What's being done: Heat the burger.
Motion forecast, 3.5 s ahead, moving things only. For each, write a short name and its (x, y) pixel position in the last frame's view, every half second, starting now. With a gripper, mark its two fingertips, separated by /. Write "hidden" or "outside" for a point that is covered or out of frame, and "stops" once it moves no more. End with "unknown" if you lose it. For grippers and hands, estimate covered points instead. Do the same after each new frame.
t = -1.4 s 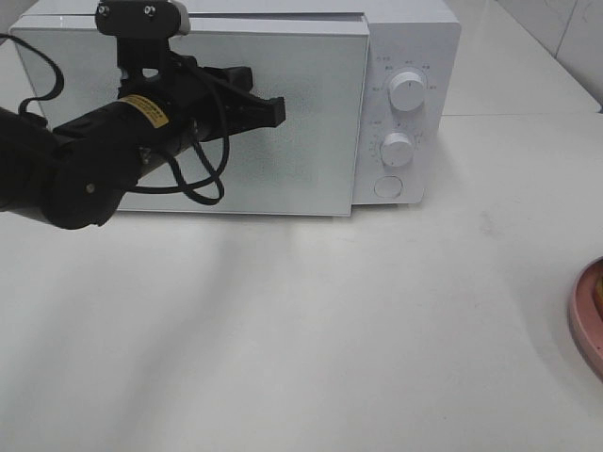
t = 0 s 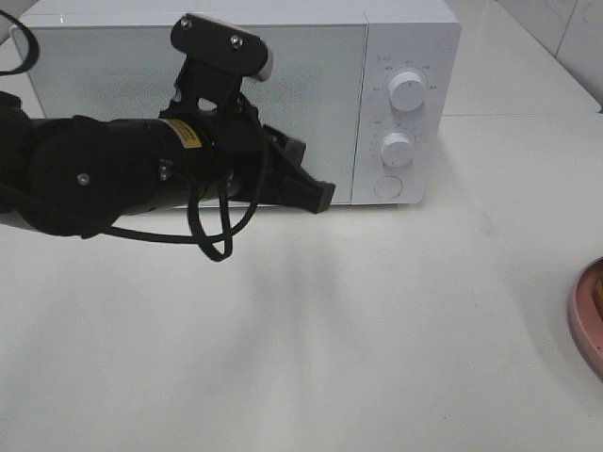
left gripper: (325, 201)/(329, 193) (233, 306)/(240, 297) (35, 262)/(42, 250) outside outside outside outside outside

